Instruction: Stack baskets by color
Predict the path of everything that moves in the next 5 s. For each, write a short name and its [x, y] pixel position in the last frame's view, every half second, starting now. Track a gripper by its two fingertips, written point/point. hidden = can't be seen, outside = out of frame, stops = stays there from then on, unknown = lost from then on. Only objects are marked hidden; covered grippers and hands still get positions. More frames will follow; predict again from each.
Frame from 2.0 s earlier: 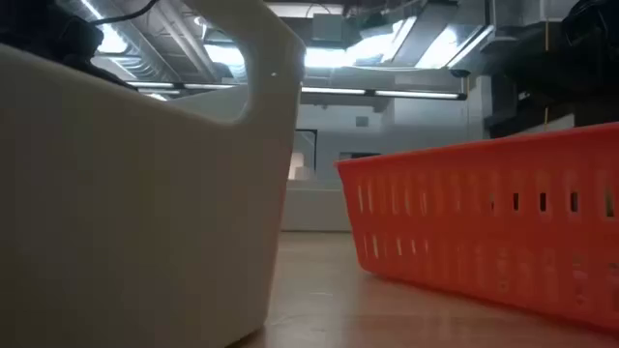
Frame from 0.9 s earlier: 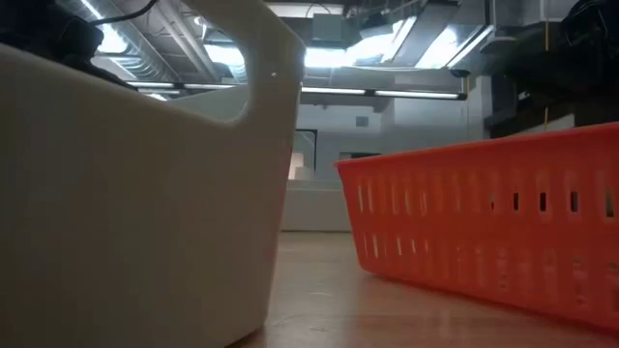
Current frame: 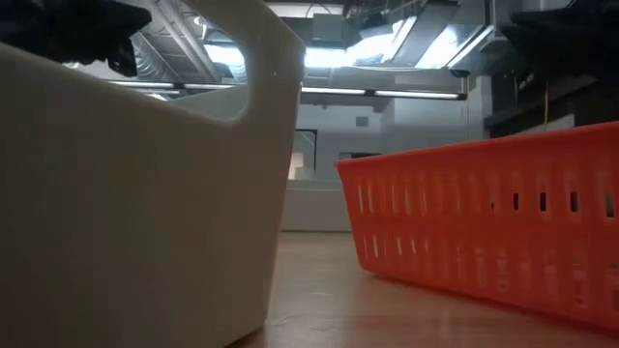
small white basket: [324, 206] [324, 206] [324, 206] [324, 206] [324, 206] [325, 200] [328, 168] [381, 103] [414, 131] [412, 166] hidden
robot's left gripper: [151, 18]/[151, 18] outside [160, 12]/[160, 12] [161, 15]/[161, 15] [163, 20]/[163, 20] [164, 24]/[164, 24] [165, 25]/[165, 25] [166, 30]/[166, 30] stops
robot's right gripper: [511, 15]/[502, 25] outside [367, 55]/[368, 58] [299, 81]/[301, 83] [297, 169]/[300, 168] [311, 217]/[312, 213] [310, 182]/[310, 182] [377, 98]/[377, 98] [428, 145]/[428, 145] [425, 171]/[425, 171] [424, 180]/[424, 180]

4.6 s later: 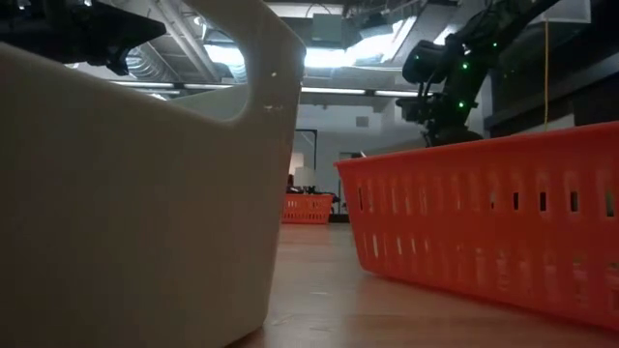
robot's left gripper: [166, 31]/[166, 31] [166, 31]/[166, 31] [166, 31]/[166, 31] [166, 31]/[166, 31] [167, 33]/[167, 33] [175, 71]/[175, 71] [149, 88]/[149, 88] [159, 113]/[159, 113] [191, 126]/[191, 126] [197, 231]/[197, 231] [264, 164]/[264, 164]
robot's right gripper: [424, 174]/[424, 174] [423, 182]/[423, 182] [423, 185]/[422, 184] [406, 158]/[404, 156] [397, 89]/[395, 96] [410, 71]/[406, 78] [408, 77]/[405, 84] [406, 82]/[403, 89] [436, 82]/[431, 89] [443, 76]/[437, 84] [440, 78]/[435, 86]

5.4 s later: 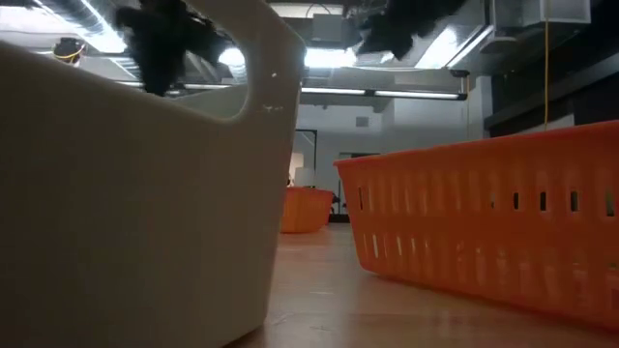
orange slotted basket: [293, 210] [293, 210] [293, 210] [293, 210] [293, 210] [294, 210] [294, 202] [285, 155] [292, 108] [308, 146] [307, 158]
robot's left gripper: [152, 116]/[152, 116] [107, 115]/[107, 115] [120, 143]/[120, 143] [138, 155]/[138, 155] [134, 131]/[134, 131] [132, 133]/[132, 133] [134, 135]/[134, 135] [135, 136]/[135, 136] [138, 135]/[138, 135] stops
robot's right gripper: [356, 46]/[355, 51] [303, 42]/[305, 47] [276, 117]/[284, 122] [289, 170]/[301, 171] [293, 177]/[306, 178] [292, 197]/[305, 197] [296, 216]/[305, 215] [280, 134]/[280, 134] [306, 100]/[306, 100] [313, 155]/[313, 155] [309, 169]/[309, 169]

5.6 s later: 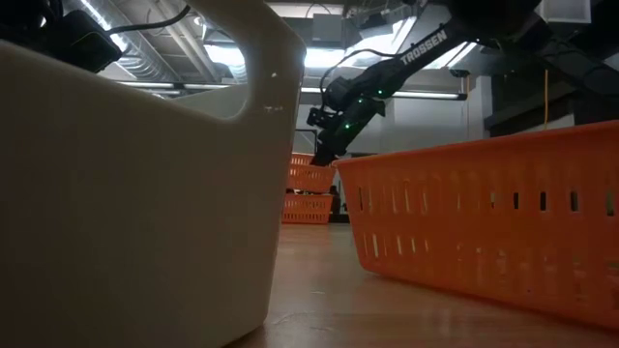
orange slotted basket: [306, 173] [306, 184] [306, 187] [306, 187] [307, 206] stops
robot's right gripper: [308, 172]/[308, 172] [309, 173]/[309, 173] [300, 164]/[301, 164] [299, 157]/[301, 154] [305, 177]/[306, 174] [299, 155]/[298, 157] [296, 189]/[297, 188] [285, 181]/[286, 181] [291, 199]/[292, 198] [289, 197]/[290, 197] [270, 178]/[271, 178]

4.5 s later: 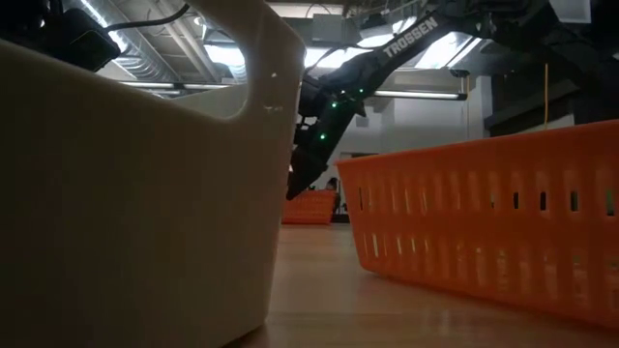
orange slotted basket: [501, 222] [501, 222] [501, 222] [501, 222] [501, 222] [501, 222] [501, 222] [501, 222] [501, 222] [495, 222] [488, 222]
robot's right gripper: [289, 197]/[290, 197] [270, 178]/[271, 178] [334, 169]/[334, 172] [430, 114]/[427, 119] outside outside outside outside outside [588, 254]/[587, 259] [407, 229]/[408, 230]

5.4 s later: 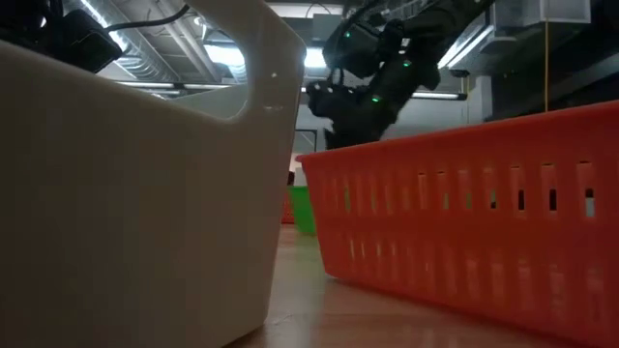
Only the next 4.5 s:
green slotted basket: [340, 211] [323, 211] [306, 211] [306, 211] [306, 211] [306, 211] [306, 211] [306, 211] [306, 211] [299, 210]
orange slotted basket: [482, 221] [482, 221] [482, 221] [482, 221] [482, 221] [482, 221] [487, 213] [500, 191] [471, 203] [429, 209]
robot's right gripper: [314, 186]/[316, 188] [333, 210]/[334, 211] [244, 180]/[246, 181] [326, 184]/[327, 185] [389, 150]/[387, 153] [470, 81]/[454, 92] [491, 0]/[473, 14] [471, 222]/[470, 222] [434, 249]/[434, 249] [406, 235]/[406, 235]

